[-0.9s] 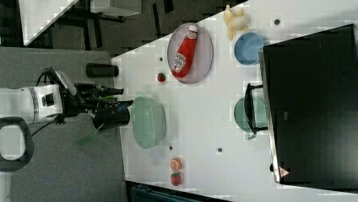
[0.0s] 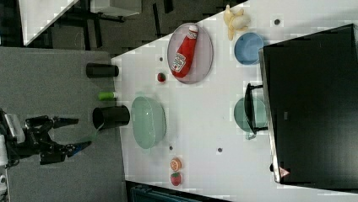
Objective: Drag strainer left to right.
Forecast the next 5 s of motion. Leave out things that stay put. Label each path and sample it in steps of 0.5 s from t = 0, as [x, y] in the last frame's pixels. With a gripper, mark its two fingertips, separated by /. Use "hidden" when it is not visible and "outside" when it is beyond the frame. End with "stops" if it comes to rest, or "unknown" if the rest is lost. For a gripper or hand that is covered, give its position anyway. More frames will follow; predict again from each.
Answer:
green oval strainer: [148, 122] [148, 122] [148, 122] [148, 122] [150, 122] [153, 121] [160, 119] [168, 117] [176, 115] [188, 115] [200, 115]
robot gripper: [79, 121]/[91, 143] [92, 127]/[103, 147] [112, 125]/[120, 145] [137, 118]/[140, 137] [150, 114]/[153, 134] [160, 112]/[163, 133] [168, 109]/[171, 131] [175, 107]/[179, 130] [183, 105]/[187, 129] [197, 104]/[202, 129] [210, 103]/[216, 128]

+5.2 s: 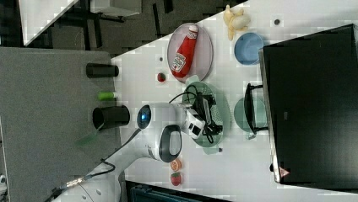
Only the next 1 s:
robot gripper: [215, 102]/[222, 128] [197, 102]/[206, 126] [181, 102]/[191, 123]

